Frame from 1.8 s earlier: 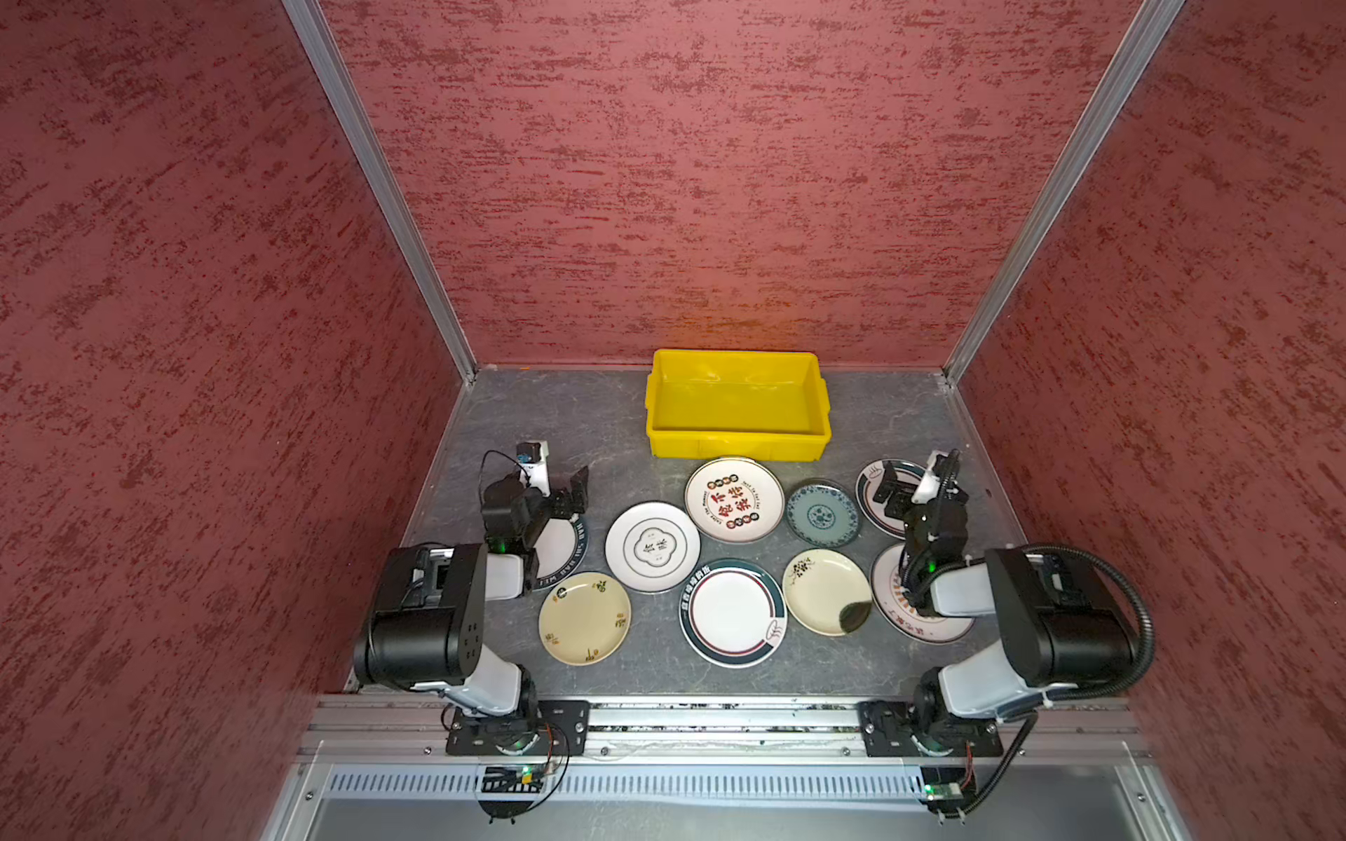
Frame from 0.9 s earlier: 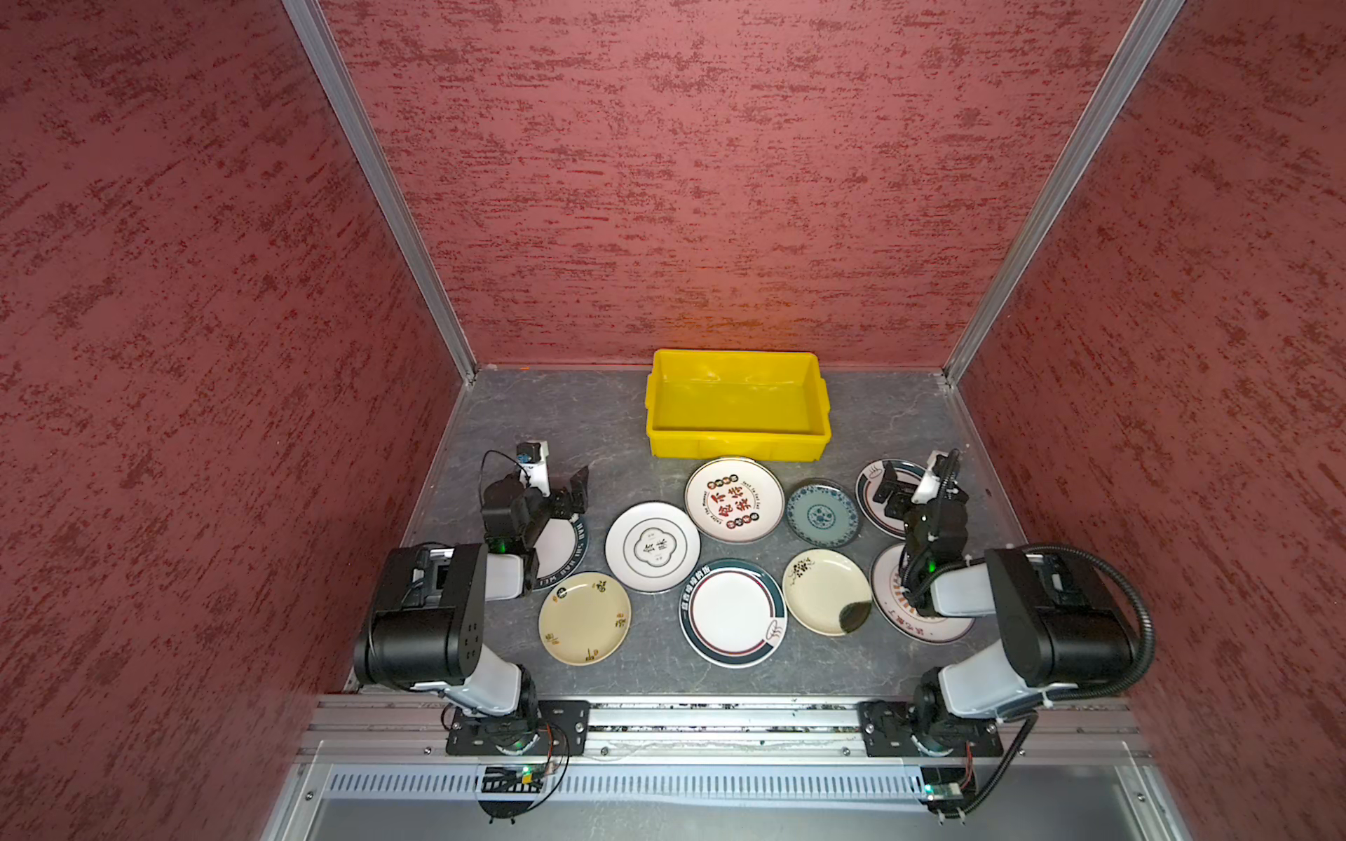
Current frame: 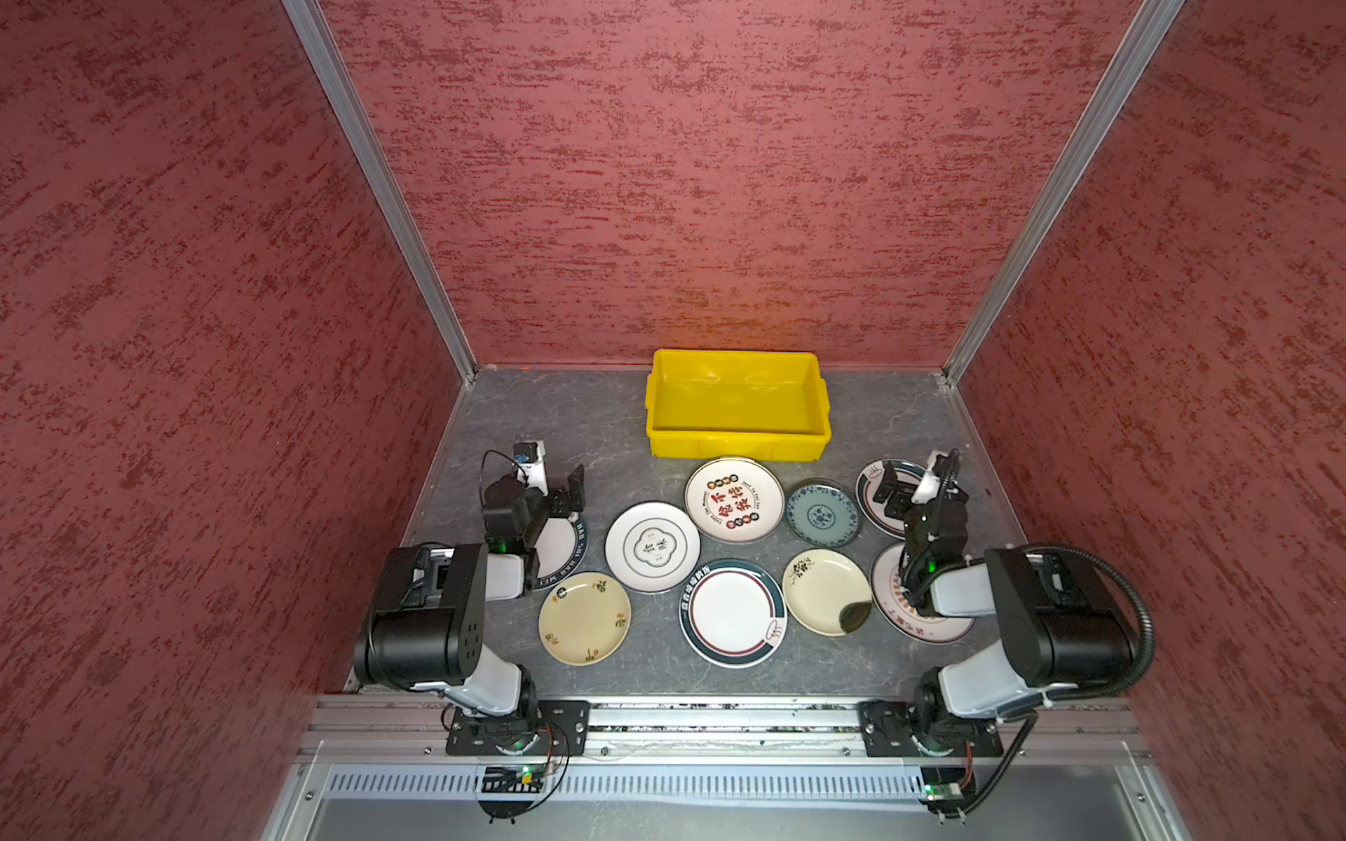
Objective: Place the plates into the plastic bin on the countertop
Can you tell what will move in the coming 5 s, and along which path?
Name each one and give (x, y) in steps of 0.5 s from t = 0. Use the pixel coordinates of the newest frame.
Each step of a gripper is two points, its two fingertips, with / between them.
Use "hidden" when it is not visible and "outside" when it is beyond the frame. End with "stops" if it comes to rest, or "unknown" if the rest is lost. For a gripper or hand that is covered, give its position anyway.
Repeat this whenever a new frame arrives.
white plate with dark lettered rim: (543, 542) (543, 542) (543, 542) (543, 542) (543, 542) (541, 539) (539, 533) (540, 531) (548, 516) (595, 470) (650, 427)
robot's left gripper: (535, 467)/(582, 468) (488, 449)/(540, 428) (480, 537)/(521, 497) (499, 595)/(531, 547) (517, 600)/(531, 563) (522, 584)/(526, 569) (519, 577)/(520, 571) (520, 569)/(521, 565) (526, 556)/(527, 554) (557, 500)/(558, 498) (637, 429)/(638, 427)
robot's right gripper: (892, 463)/(942, 477) (907, 437)/(960, 452) (883, 433)/(921, 442) (856, 462)/(885, 469) (852, 470)/(879, 481) (852, 472)/(879, 483) (852, 474)/(878, 487) (849, 481)/(873, 498) (847, 482)/(870, 502) (850, 492)/(876, 513) (851, 497)/(877, 519)

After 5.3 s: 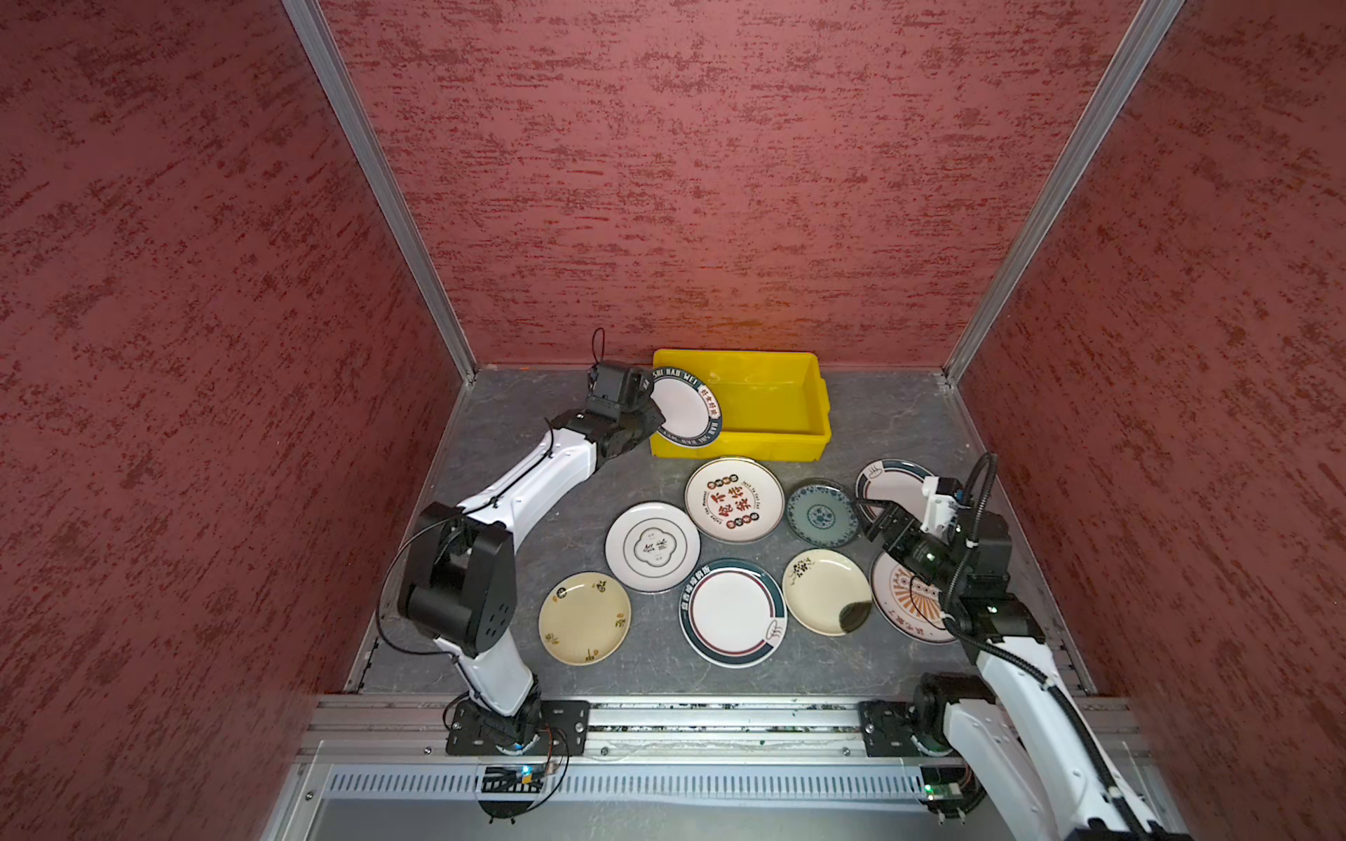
robot's left gripper: (650, 418)/(651, 416) (661, 400)/(662, 399) (667, 410)/(668, 409) (670, 410)/(671, 409) (659, 418)/(674, 412) (639, 424)/(671, 413) (615, 441)/(662, 426) (607, 484)/(653, 472) (614, 501)/(658, 494) stops
robot's right gripper: (852, 502)/(878, 523) (852, 512)/(878, 534) (850, 515)/(877, 537) (848, 519)/(876, 542) (850, 523)/(879, 548) (869, 500)/(908, 527) (901, 489)/(945, 519) (939, 498)/(981, 536) (927, 491)/(965, 526) (922, 499)/(961, 534) (916, 495)/(953, 529)

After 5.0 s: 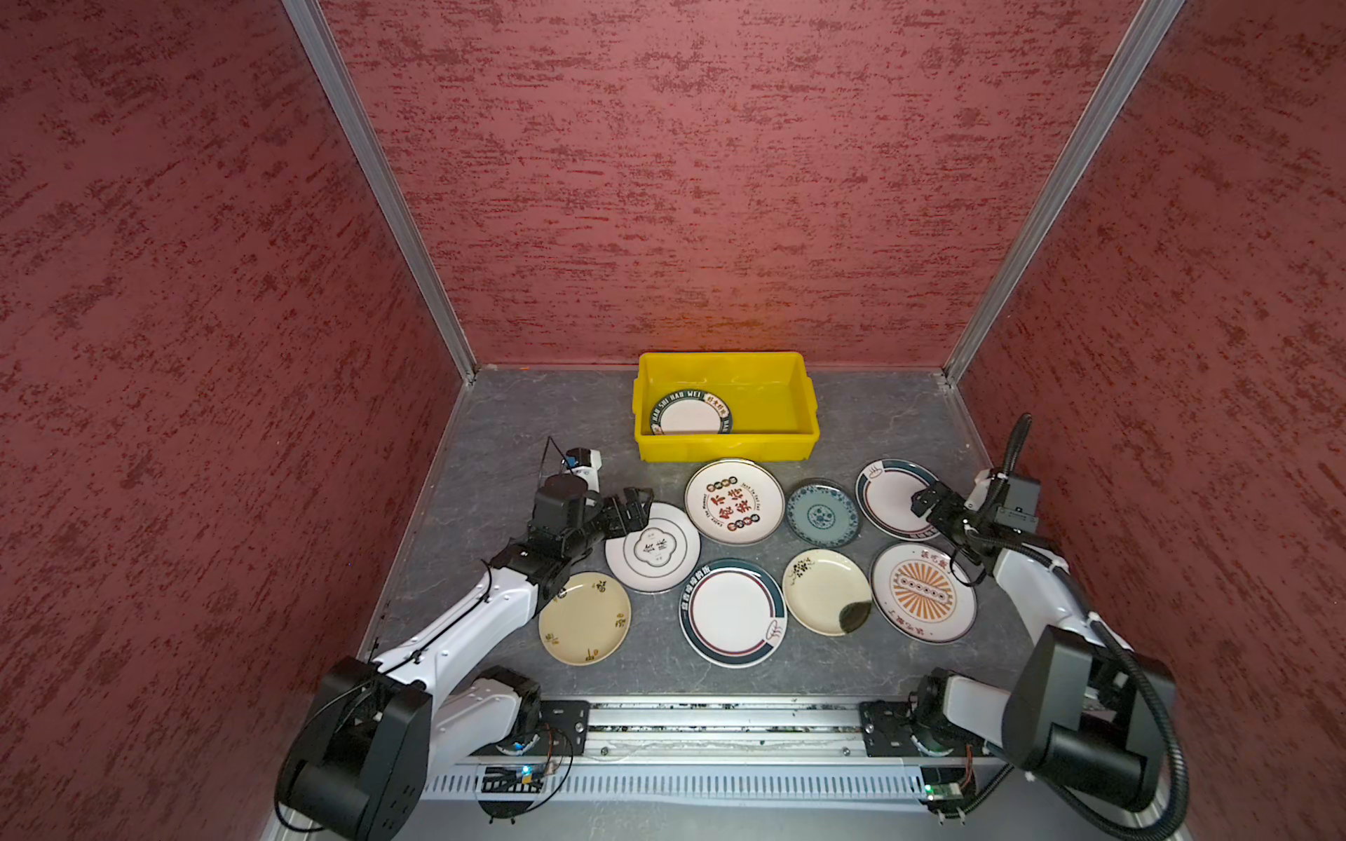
white plate with green and red rim: (900, 498) (899, 496) (894, 490) (890, 484) (885, 477) (885, 473) (898, 464) (886, 441) (819, 409) (766, 389) (744, 395)
robot's right gripper: (916, 496)/(953, 529) (914, 500)/(949, 534) (909, 496)/(939, 531) (912, 492)/(926, 512) (912, 503)/(914, 505) (921, 500)/(921, 501) (930, 490)/(930, 491) (931, 472)/(932, 473) (853, 425)/(854, 426) (797, 388)/(798, 389) (764, 394)/(765, 395)

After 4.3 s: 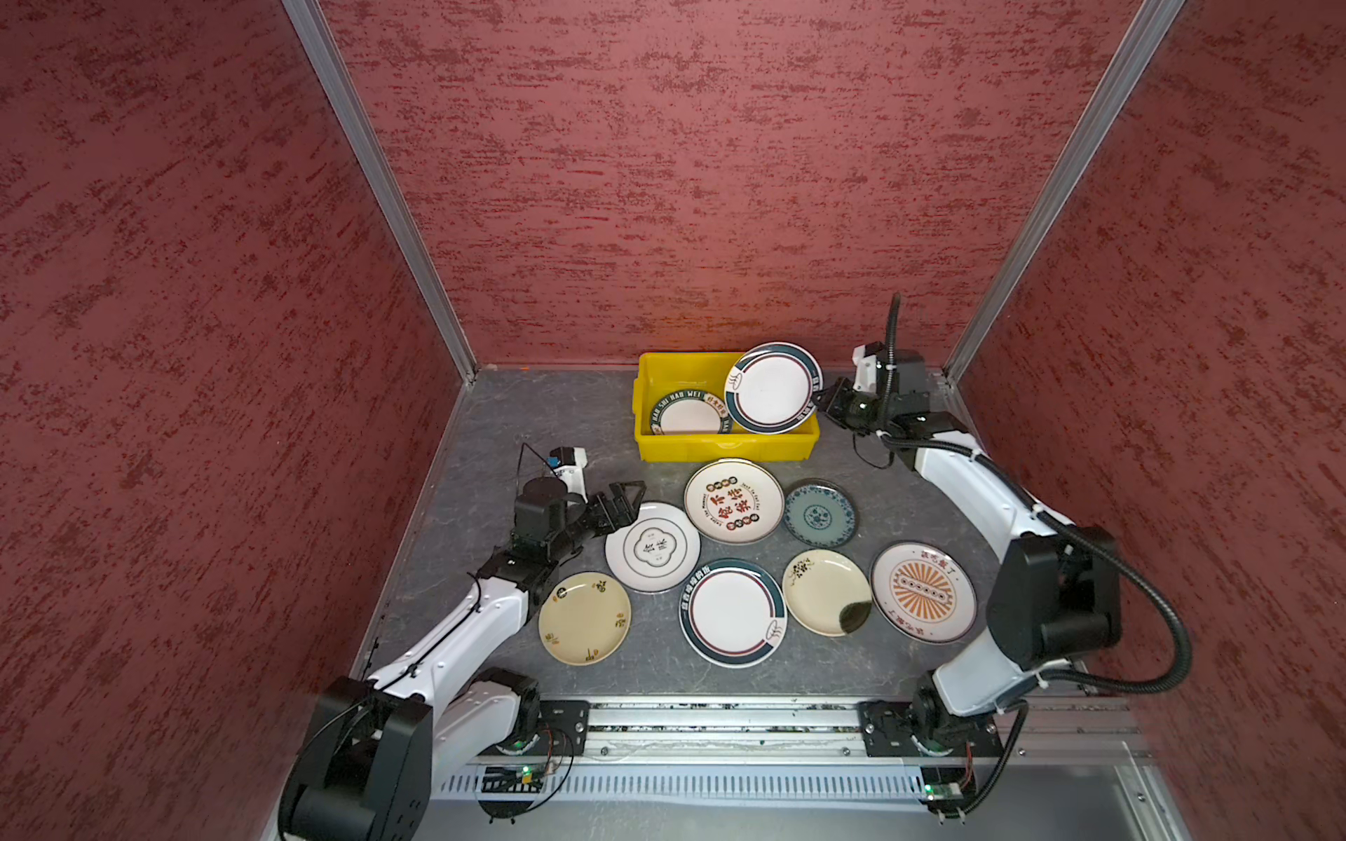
white plate with green and red rim: (774, 387) (752, 393) (729, 399) (707, 406) (699, 412) stops
robot's left gripper: (607, 496)/(644, 486) (599, 496)/(638, 486) (598, 499)/(638, 488) (598, 501)/(638, 490) (598, 501)/(638, 491) (589, 504)/(631, 492) (566, 510)/(612, 494) (550, 560)/(596, 534) (546, 605)/(592, 571) (560, 640)/(601, 598) (567, 620)/(605, 579)
robot's right gripper: (814, 396)/(815, 397) (773, 392)/(774, 392) (747, 403)/(748, 403) (743, 402)/(744, 403) (733, 394)/(753, 403) (750, 375)/(780, 386) (793, 406)/(828, 417) (823, 456)/(868, 466) stops

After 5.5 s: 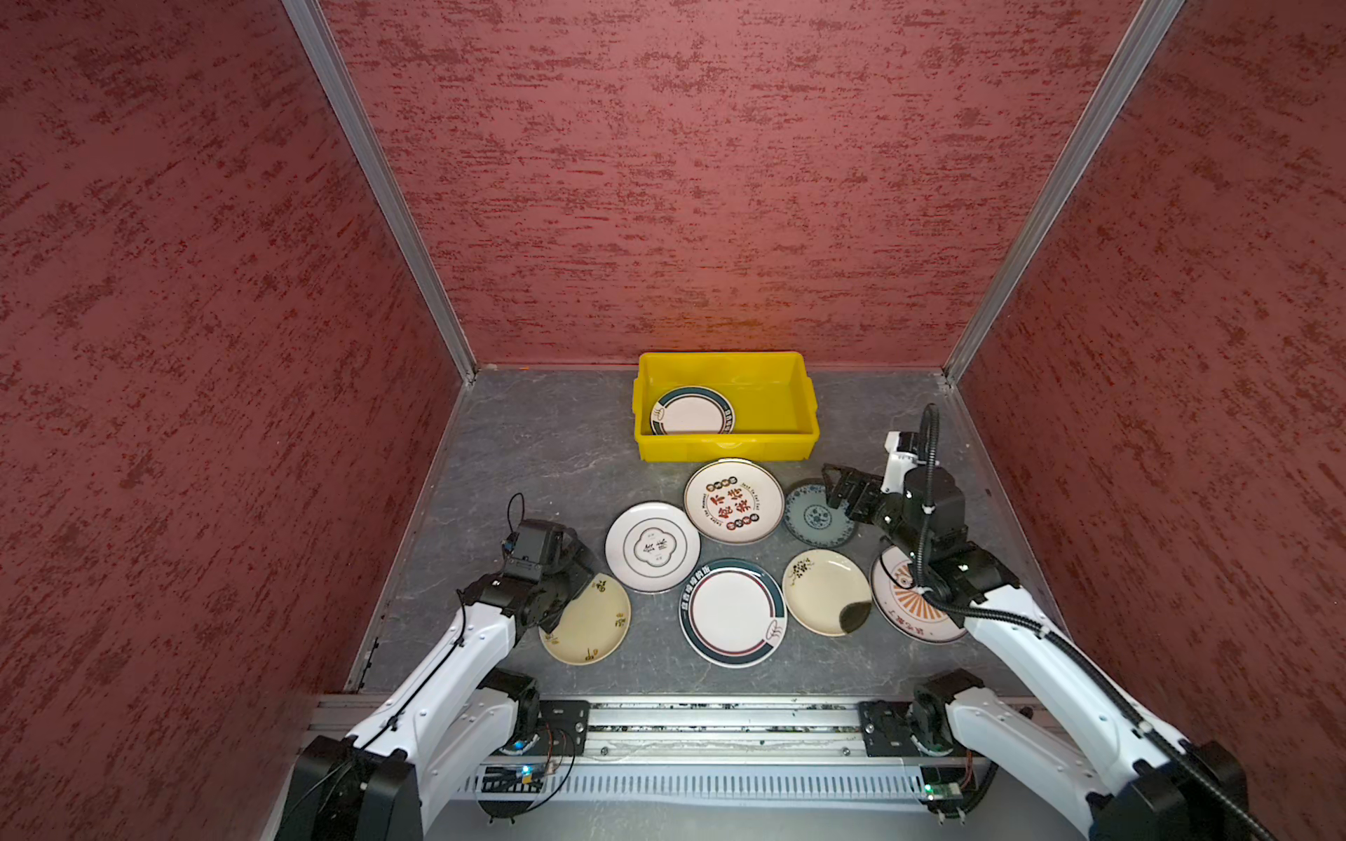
tan floral plate: (585, 618) (569, 589) (553, 561) hidden (559, 524) (559, 524) (559, 524) (563, 517) (569, 508) stops
robot's left gripper: (563, 603)/(597, 561) (556, 583)/(588, 541) (566, 549)/(597, 511) (592, 522)/(623, 488) (559, 526)/(594, 491) (539, 570)/(565, 526) (542, 567)/(559, 532) (546, 552)/(556, 530) (552, 540)/(557, 530) stops

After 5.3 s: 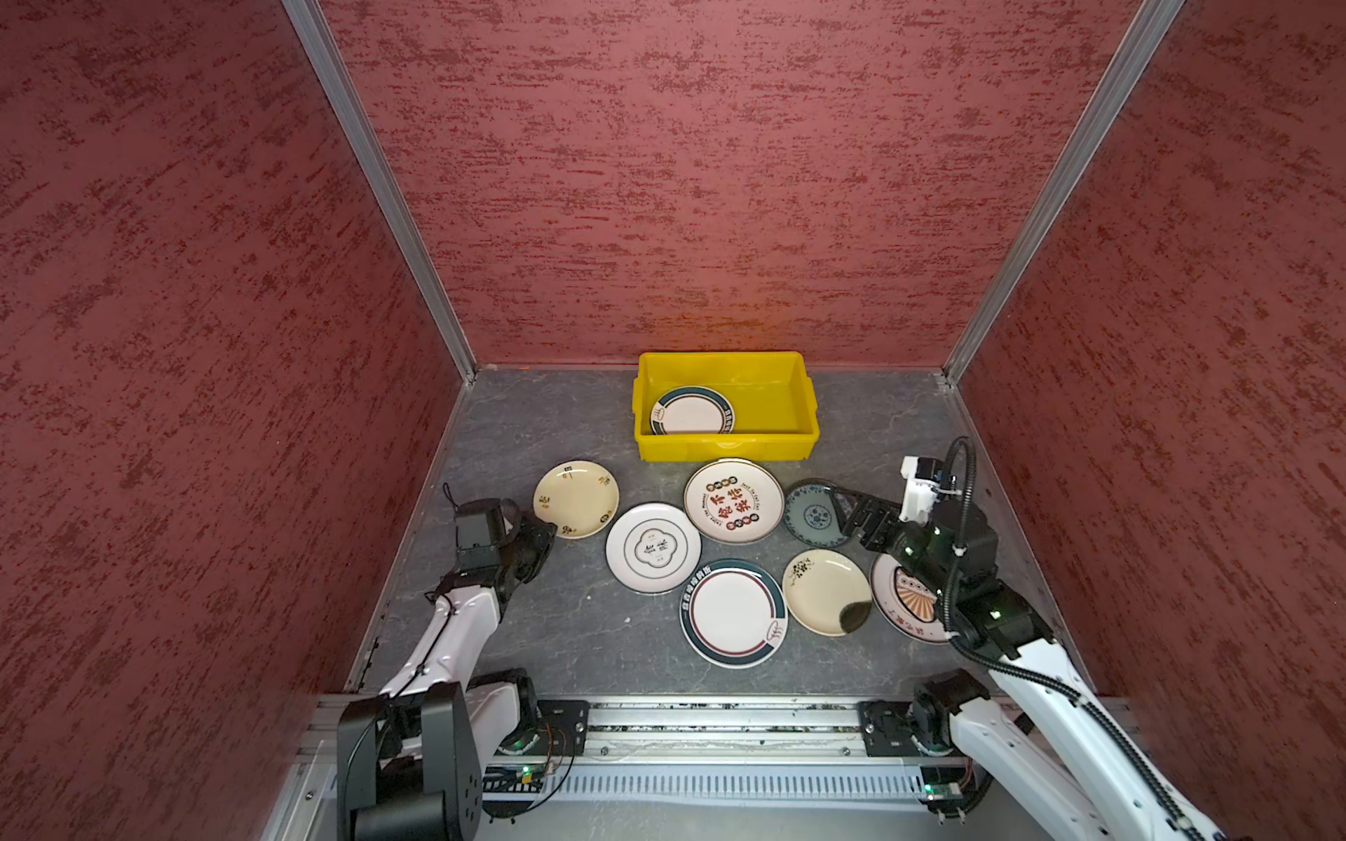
tan floral plate: (576, 498) (597, 479) (628, 437) (659, 392) (686, 402) (686, 407) stops
robot's left gripper: (555, 529)/(556, 527) (573, 510)/(574, 509) (600, 465)/(602, 464) (635, 405)/(637, 404) (658, 407)/(660, 407) (664, 409)/(666, 408) (660, 410)/(669, 407) (651, 413)/(677, 407) (649, 393)/(696, 387) (643, 412)/(691, 405) (594, 467)/(638, 452)
robot's right gripper: (831, 491)/(868, 502) (805, 509)/(840, 513) (806, 510)/(841, 512) (816, 511)/(853, 515) (824, 509)/(864, 514) (827, 509)/(868, 516) (832, 517)/(876, 527) (841, 518)/(887, 532) (862, 522)/(913, 546) (877, 526)/(923, 561) (870, 543)/(912, 580)

